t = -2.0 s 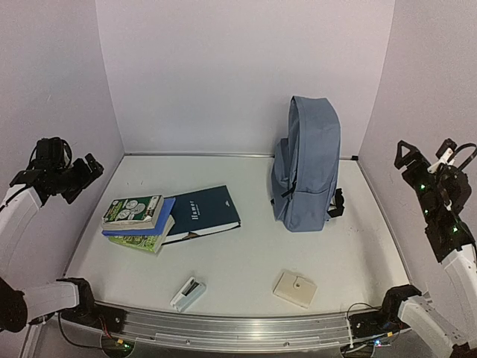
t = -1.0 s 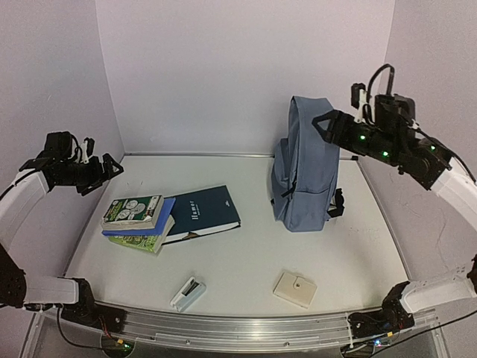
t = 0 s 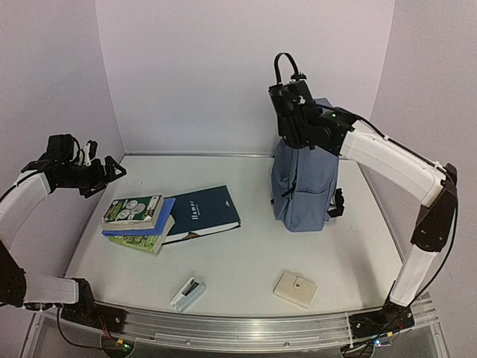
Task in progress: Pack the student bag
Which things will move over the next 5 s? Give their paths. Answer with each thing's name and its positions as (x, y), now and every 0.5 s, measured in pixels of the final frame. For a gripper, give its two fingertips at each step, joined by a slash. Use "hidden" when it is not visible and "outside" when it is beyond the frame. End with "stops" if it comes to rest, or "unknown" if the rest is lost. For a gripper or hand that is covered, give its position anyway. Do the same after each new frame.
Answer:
blue backpack: (308, 167) (308, 167) (293, 172) (283, 183) (288, 184) (288, 184) (287, 184) (287, 183) (283, 178) (280, 174) (279, 172)
dark teal Humor book: (198, 215) (198, 215) (198, 215) (196, 222) (196, 222) (196, 222) (196, 222) (196, 222) (195, 224) stops
left gripper: (126, 173)/(110, 182) (126, 173)/(110, 182) (128, 173)/(112, 182) (159, 172)/(146, 179) (219, 181)/(215, 185) (234, 147)/(232, 150) (236, 147)/(235, 150) (237, 148)/(237, 151) (232, 149)/(232, 152) (228, 150)/(228, 153) (227, 150)/(227, 153)
right gripper: (292, 124)/(300, 115) (293, 125)/(297, 122) (276, 116)/(279, 114) (292, 131)/(294, 129) (315, 146)/(317, 144) (317, 146)/(319, 144) (319, 150)/(321, 148) (321, 154)/(326, 151) (328, 155)/(332, 152) (335, 156)/(338, 153) (332, 180)/(335, 177)

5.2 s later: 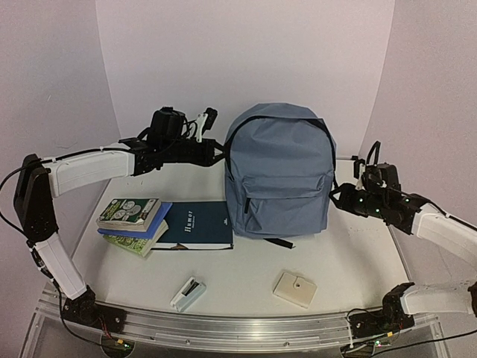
right gripper: (329, 195)/(332, 192) (330, 192)/(333, 189) (332, 177)/(334, 175) (335, 170)/(338, 167) (340, 177)/(343, 174) (336, 191)/(339, 188) (334, 187)/(337, 184) (333, 184)/(336, 181) (337, 181)/(340, 179) (340, 171)/(342, 170) (336, 151)/(338, 150)

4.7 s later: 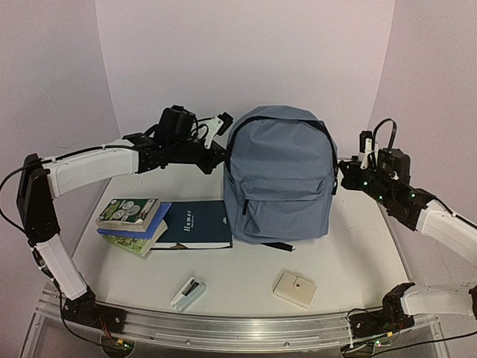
blue backpack: (279, 175) (282, 175) (282, 175) (283, 175) (284, 176) (285, 177) (285, 177) (284, 177) (283, 178) (287, 184) (288, 186)
left gripper: (230, 153)/(230, 156) (235, 157)/(235, 160) (236, 158)/(236, 161) (238, 162)/(238, 165) (240, 165)/(240, 168) (245, 147)/(244, 151) (245, 140)/(244, 143) (245, 139)/(245, 142) (242, 140)/(242, 143) (234, 145)/(233, 149) (229, 148)/(228, 152)
right gripper: (338, 164)/(341, 163) (334, 140)/(336, 138) (323, 116)/(326, 114) (309, 122)/(312, 121) (300, 129)/(304, 126) (302, 141)/(307, 137) (294, 136)/(298, 133) (275, 133)/(278, 131) (245, 136)/(249, 134) (240, 145)/(247, 141) (278, 123)/(283, 120)

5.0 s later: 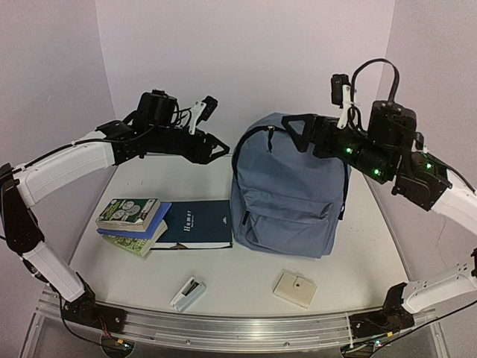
left gripper: (229, 148)/(228, 152) (236, 149)/(235, 154) (257, 143)/(256, 148) (274, 137)/(273, 142) (278, 137)/(278, 141) (274, 139)/(274, 142) (260, 142)/(260, 145) (235, 164)/(235, 167) (231, 175)/(230, 178) (232, 185)/(231, 188) (233, 195)/(233, 198)
right gripper: (282, 121)/(287, 117) (306, 135)/(313, 131) (303, 139)/(310, 135) (304, 140)/(309, 136) (307, 139)/(310, 136) (309, 138)/(312, 136) (316, 136)/(318, 133) (325, 132)/(328, 130) (324, 128)/(328, 125) (318, 152)/(323, 144) (311, 175)/(317, 163)

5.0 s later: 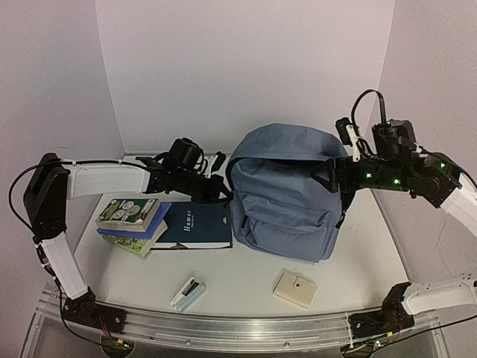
left gripper: (233, 195)/(233, 198) (233, 195)/(233, 198) (233, 195)/(233, 198) (233, 195)/(233, 198) (232, 190)/(231, 194) (231, 163)/(228, 168) (241, 149)/(238, 157) (238, 142)/(238, 145) stops
right gripper: (311, 175)/(317, 163) (314, 178)/(321, 167) (313, 179)/(319, 168) (301, 176)/(308, 167) (290, 176)/(296, 169) (265, 182)/(271, 176) (268, 178)/(275, 170) (272, 173)/(280, 165) (273, 172)/(281, 165) (271, 170)/(279, 162) (270, 174)/(275, 169)

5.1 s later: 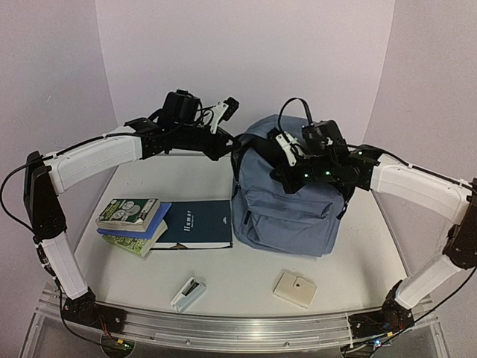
blue backpack: (289, 186) (287, 199) (286, 204) (287, 206) (289, 206) (289, 205) (291, 203) (290, 205) stops
left gripper: (241, 143)/(241, 146) (237, 144)/(237, 147) (236, 145)/(236, 148) (236, 149)/(236, 152) (235, 152)/(235, 155) (235, 151)/(235, 154) (235, 151)/(235, 154) (241, 168)/(237, 172) (248, 187)/(240, 193) (251, 194)/(243, 200) (252, 200)/(246, 204)
right gripper: (270, 175)/(274, 171) (267, 212)/(270, 208) (244, 240)/(254, 230) (236, 229)/(246, 219) (246, 205)/(254, 196) (275, 189)/(283, 180) (284, 216)/(289, 209) (277, 233)/(281, 228) (274, 238)/(277, 234) stops

